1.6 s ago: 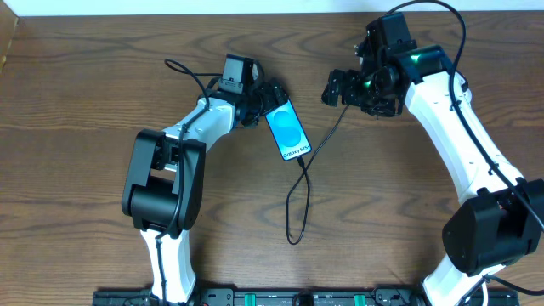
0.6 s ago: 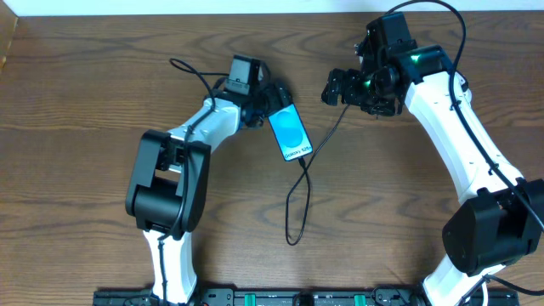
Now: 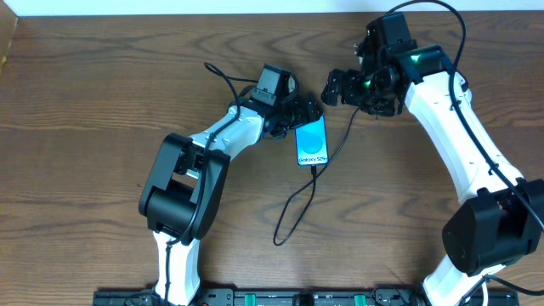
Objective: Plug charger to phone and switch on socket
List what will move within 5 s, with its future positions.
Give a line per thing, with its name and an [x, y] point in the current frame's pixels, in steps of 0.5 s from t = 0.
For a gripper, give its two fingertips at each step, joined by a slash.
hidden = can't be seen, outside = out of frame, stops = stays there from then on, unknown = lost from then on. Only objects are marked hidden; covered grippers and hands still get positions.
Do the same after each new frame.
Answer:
robot's left gripper: [295, 124]/[322, 114] [259, 108]/[284, 94] [209, 102]/[243, 98] [173, 99]/[216, 100] stops
robot's right gripper: [324, 97]/[363, 106] [322, 100]/[361, 108] [322, 99]/[361, 106] [323, 100]/[361, 108] [322, 98]/[361, 106] [382, 66]/[425, 77] [482, 70]/[526, 90] [500, 83]/outside [471, 97]/[508, 104] [454, 100]/[485, 107] [453, 95]/[483, 103]

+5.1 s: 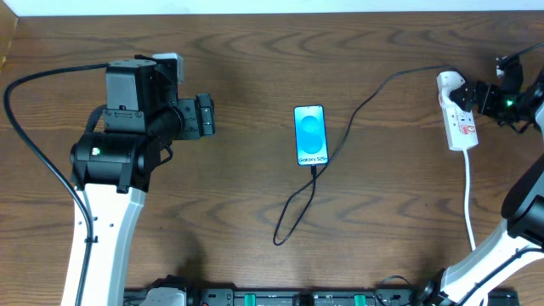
robot's right gripper: [453, 94]/[483, 102] [441, 86]/[473, 93] [442, 87]/[473, 93] [438, 93]/[468, 101] [437, 95]/[467, 103] [438, 98]/[468, 107] [438, 99]/[468, 108] [438, 96]/[468, 105] [437, 99]/[467, 108] [436, 98]/[465, 107] [440, 103]/[467, 116]

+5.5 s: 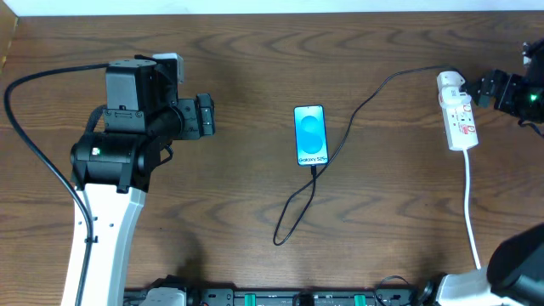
robot's left gripper: [173, 100]/[215, 101] [173, 100]/[215, 101] [173, 100]/[215, 101] [173, 101]/[216, 102] [156, 93]/[203, 94] [130, 122]/[180, 122] [127, 159]/[176, 159] [143, 163]/[187, 162] [152, 172]/[192, 170] stops
robot's right gripper: [469, 85]/[508, 96] [449, 83]/[493, 89] stops

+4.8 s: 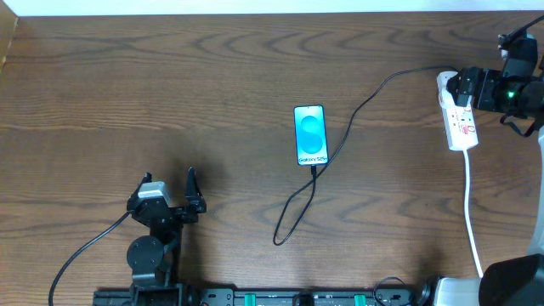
robot's right gripper: [450, 83]/[495, 89] [450, 83]/[495, 89] [457, 66]/[504, 70] [428, 77]/[478, 70] [424, 129]/[481, 121] [425, 152]/[483, 147] [421, 159]/[476, 157] [409, 169]/[458, 167] stops

